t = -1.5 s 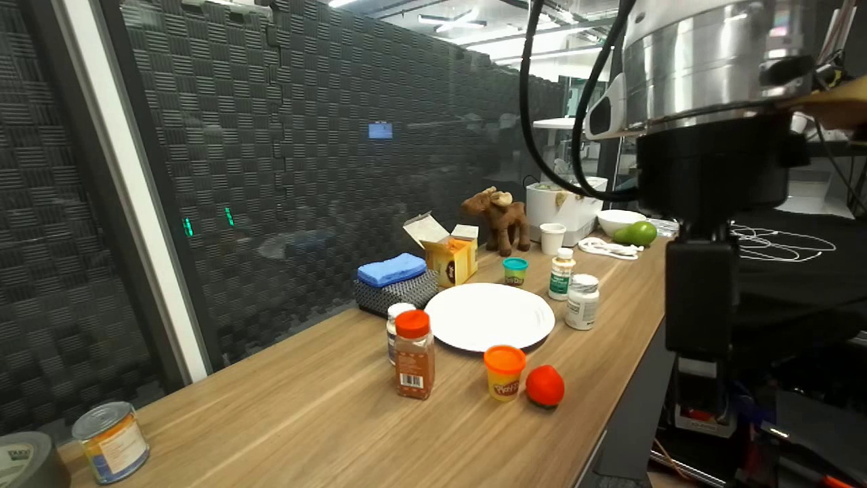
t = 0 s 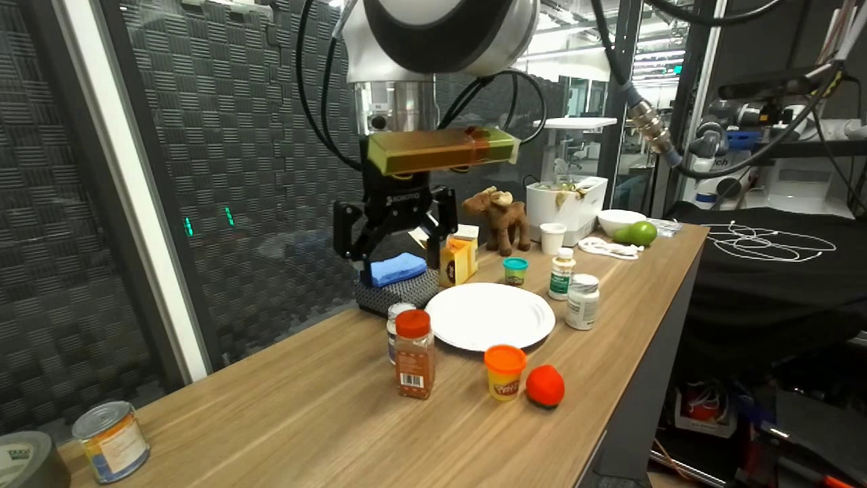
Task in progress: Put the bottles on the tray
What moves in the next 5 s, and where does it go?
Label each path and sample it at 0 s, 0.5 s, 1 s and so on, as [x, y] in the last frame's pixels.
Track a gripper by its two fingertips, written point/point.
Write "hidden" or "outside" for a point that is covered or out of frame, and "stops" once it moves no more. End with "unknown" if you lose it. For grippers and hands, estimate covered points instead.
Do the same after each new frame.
white bottle with purple label: [402, 335] [402, 335] [402, 335] [402, 335] [402, 333] [401, 327] [409, 303] [442, 282] [456, 289] [469, 295] [468, 295]
gripper: [430, 267]/[370, 285] [413, 277]/[357, 291] [417, 287]/[360, 303] [425, 298]/[368, 315] [424, 319]/[380, 334] [417, 318]/[386, 327] [423, 287]/[392, 294] [461, 274]/[433, 278] [483, 284]/[457, 287] [484, 288]/[457, 290] [487, 281]/[443, 284]

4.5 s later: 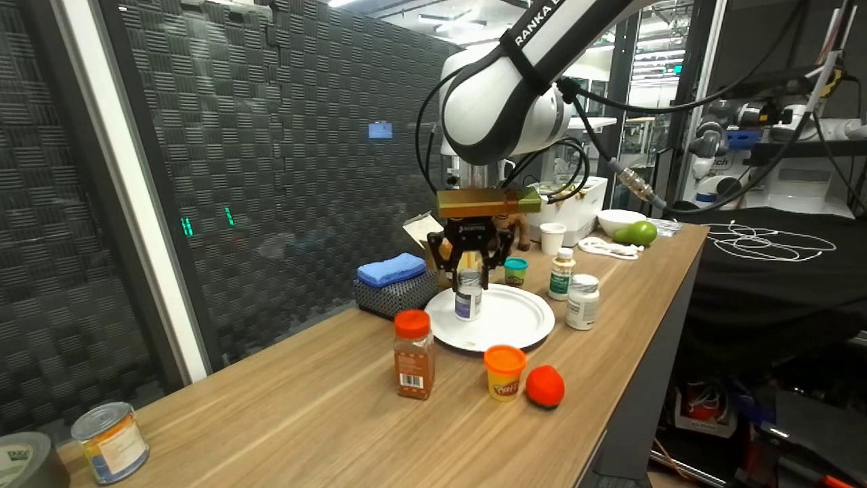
spice bottle with red cap: [415, 355] [415, 355] [415, 355] [415, 355] [415, 355] [415, 355] [415, 353] [415, 338] [419, 324] [453, 312] [478, 304]
gripper: [484, 288]/[457, 290] [488, 282]/[445, 286] [460, 259]/[402, 265] [443, 290]/[378, 308] [462, 313]/[401, 339] [456, 318]/[399, 346] [443, 326]/[396, 349] [431, 326]/[403, 340] [439, 296]/[411, 308] [480, 283]/[453, 292] [499, 284]/[471, 291]

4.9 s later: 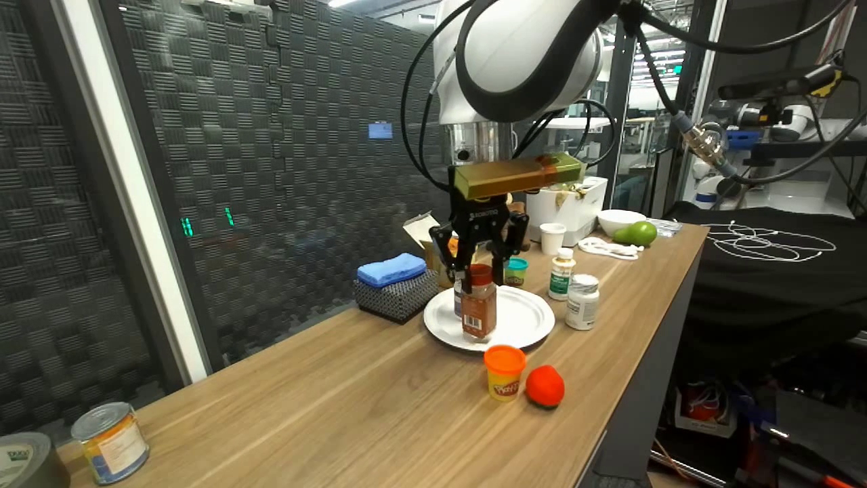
spice bottle with red cap: [478, 304] [478, 305] [473, 305] [459, 301] stops
gripper: [496, 284]/[469, 291] [500, 291]/[473, 298] [490, 285]/[463, 291] [475, 285]/[448, 289] [477, 281]/[436, 287] [486, 287]/[430, 304] [532, 325]/[490, 356] [539, 338]/[508, 370] [535, 347]/[507, 379] [524, 354]/[495, 387] [517, 357]/[499, 377]

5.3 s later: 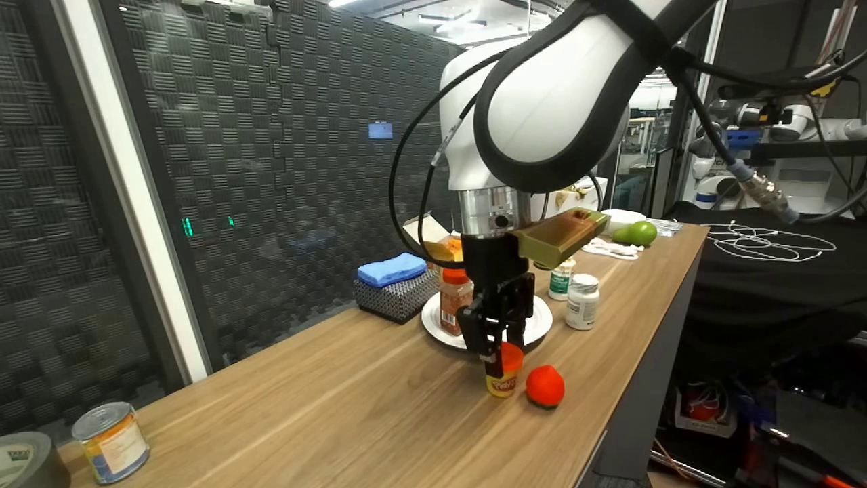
Play-Doh tub with orange lid: [503, 369] [494, 332] [494, 325] [491, 321] [484, 323] stops
gripper: [515, 354]/[496, 374] [509, 317]/[486, 333] [514, 311]/[491, 324] [504, 311]/[479, 322] [501, 316]/[476, 327] [498, 303]/[463, 318] [517, 272]/[469, 287] [547, 248]/[498, 258] [557, 229]/[511, 236] [553, 233]/[511, 242] [541, 231]/[500, 238]

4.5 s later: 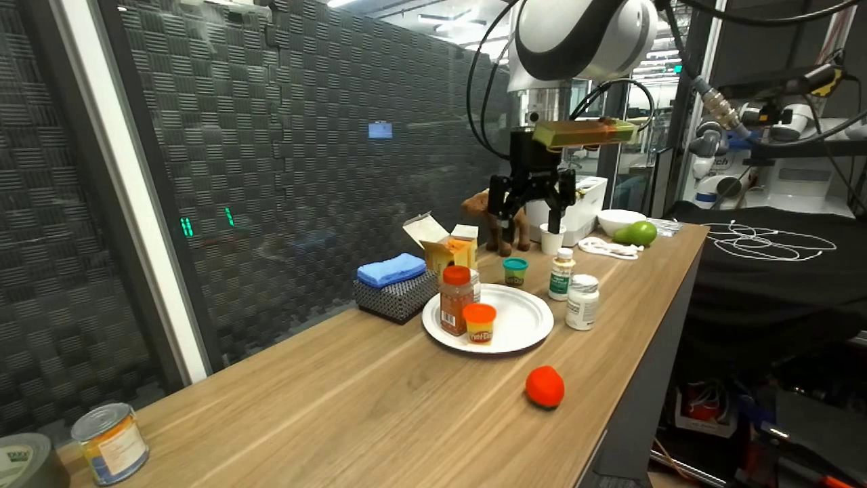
Play-Doh tub with teal lid: [515, 271] [515, 271] [515, 271] [515, 271] [515, 271] [515, 271] [514, 269] [511, 258] [507, 259] [504, 275] [497, 280]
gripper: [553, 233]/[511, 242] [539, 231]/[498, 238] [542, 250]/[504, 257] [545, 252]/[508, 259] [541, 260]/[505, 265] [537, 262]/[502, 268] [526, 271]/[506, 275] [522, 254]/[502, 257] [517, 257]/[498, 263] [515, 274]/[498, 281] [510, 278]/[493, 285]

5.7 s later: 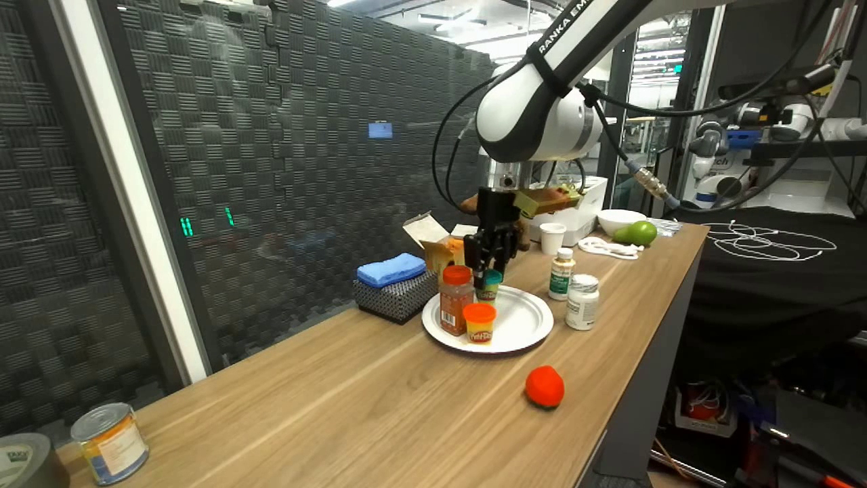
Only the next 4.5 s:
gripper: [497, 282]/[481, 289] [493, 283]/[478, 291] [496, 282]/[480, 293] [504, 267]/[479, 281] [530, 243]/[498, 251] [564, 229]/[523, 232] [588, 241]/[542, 247] [572, 257]/[522, 264] [576, 252]/[527, 257] [597, 244]/[550, 247]

